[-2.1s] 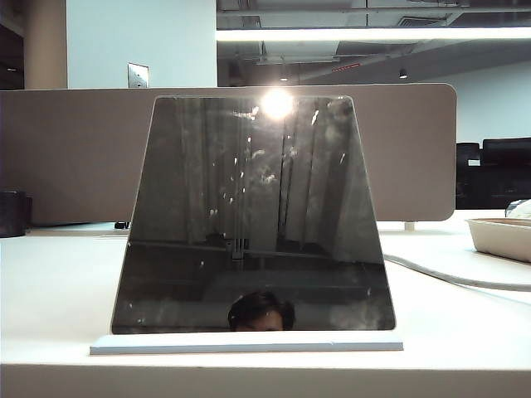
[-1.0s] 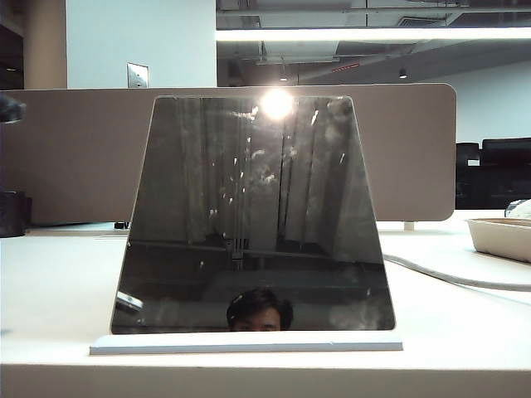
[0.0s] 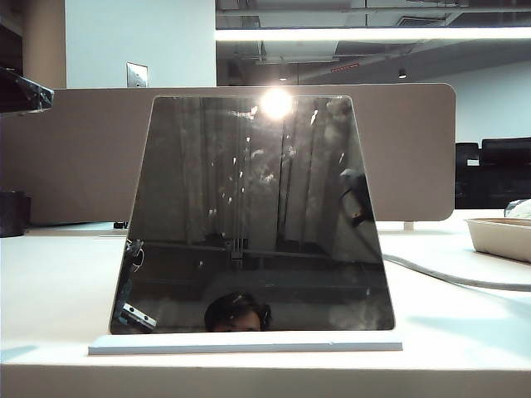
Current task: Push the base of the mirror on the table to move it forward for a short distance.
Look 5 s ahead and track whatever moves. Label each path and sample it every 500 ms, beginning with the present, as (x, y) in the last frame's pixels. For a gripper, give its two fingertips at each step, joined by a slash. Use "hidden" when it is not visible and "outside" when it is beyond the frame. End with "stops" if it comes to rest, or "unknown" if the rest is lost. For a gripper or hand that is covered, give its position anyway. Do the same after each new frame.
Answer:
tabletop mirror with white base: (251, 227) (251, 227) (251, 227) (251, 227) (250, 227) (261, 221) (267, 216) (248, 211) (241, 207) (241, 204) (240, 202)
robot's right gripper: outside (298, 43)/(298, 43) (263, 281)/(263, 281) (279, 352)/(279, 352) (272, 353)/(272, 353) (289, 334)/(289, 334) (301, 317)/(301, 317) (267, 306)/(267, 306) (245, 288)/(245, 288) (241, 279)/(241, 279) (242, 272)/(242, 272)

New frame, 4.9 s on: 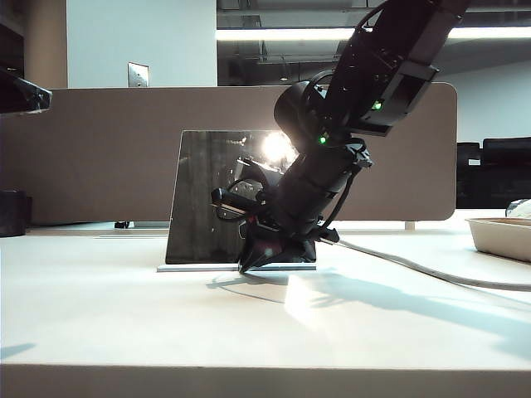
robot's left gripper: (49, 99)/(49, 99) (49, 99)/(49, 99) (48, 99)/(48, 99) outside outside outside outside outside outside stops
robot's right gripper: (242, 273)/(242, 273) (248, 265)/(248, 265) (242, 269)/(242, 269) (226, 124)/(226, 124) outside outside outside outside outside outside outside

